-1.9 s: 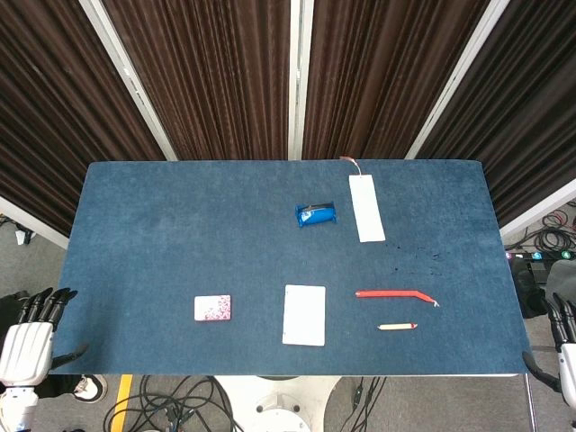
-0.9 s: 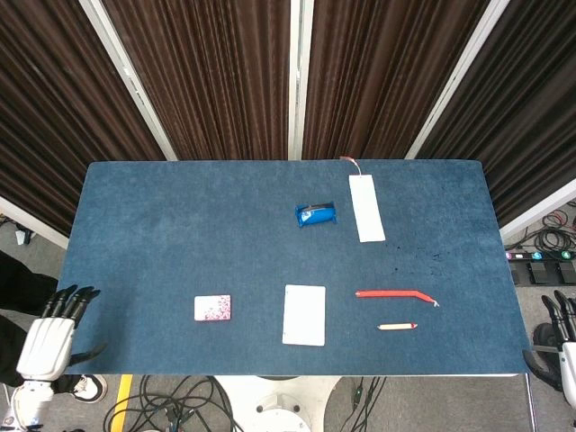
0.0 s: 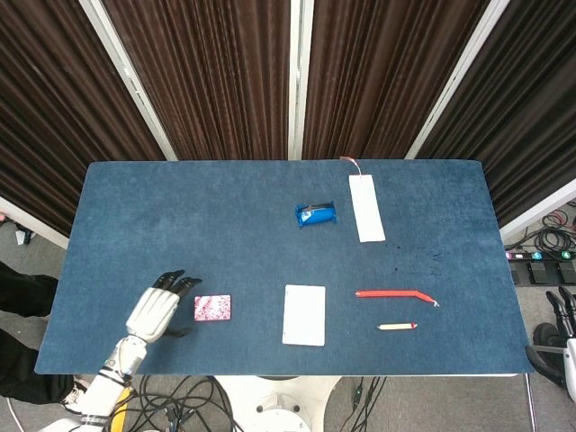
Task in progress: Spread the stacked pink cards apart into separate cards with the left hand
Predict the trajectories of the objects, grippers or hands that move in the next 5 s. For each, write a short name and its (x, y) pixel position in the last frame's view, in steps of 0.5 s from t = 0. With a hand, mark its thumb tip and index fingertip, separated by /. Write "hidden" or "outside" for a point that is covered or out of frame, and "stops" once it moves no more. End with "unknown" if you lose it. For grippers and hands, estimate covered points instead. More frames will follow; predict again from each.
pink patterned card: (212, 308) (212, 308) (212, 308) (212, 308) (212, 308) (212, 307) (214, 306) (201, 291) (183, 271) (178, 263) (182, 264)
left robot hand: (191, 330)/(202, 280) (206, 330)/(221, 282) (208, 327)/(219, 282) (211, 325)/(222, 281) (214, 323)/(223, 281) (214, 321)/(223, 282) (216, 321)/(224, 282) (202, 306)/(210, 268) (185, 286)/(190, 249) (180, 278)/(184, 241) (184, 285)/(188, 245)

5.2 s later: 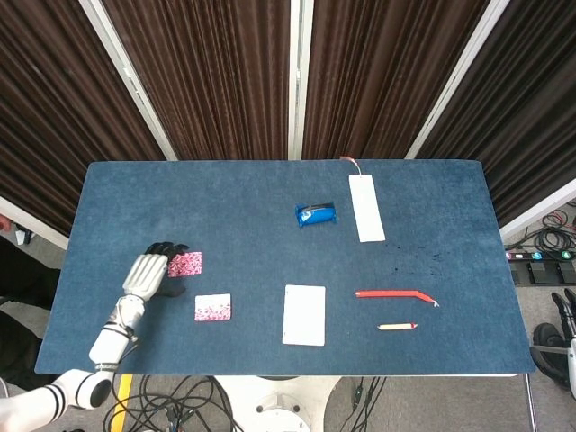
pink patterned card: (212, 308) (212, 308) (212, 308) (212, 308) (212, 308) (212, 308) (212, 308) (212, 307) (213, 306) (214, 304) (228, 282)
left robot hand: (185, 289)/(189, 247) (202, 315)/(210, 270) (212, 324)/(218, 279) (212, 323)/(216, 279) (213, 322)/(217, 279) (215, 322)/(218, 281) (216, 322)/(219, 282) (216, 321)/(219, 282) (217, 320)/(219, 283) (218, 319)/(219, 282) (232, 295)/(234, 259)

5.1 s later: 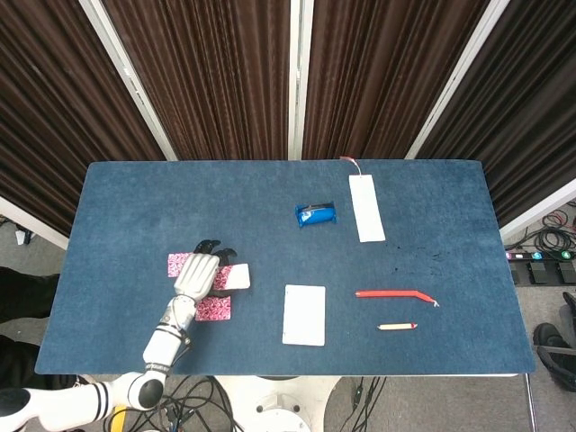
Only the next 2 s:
pink patterned card: (231, 277) (240, 272) stops
left robot hand: (235, 291)/(237, 255) (242, 285)/(246, 250) (235, 283)/(239, 240) (171, 282)/(170, 230) (95, 327)/(85, 278)
right robot hand: (538, 347)/(564, 293) (544, 349)/(569, 294) (542, 348)/(567, 293) (530, 348)/(551, 294) (512, 351)/(530, 295)

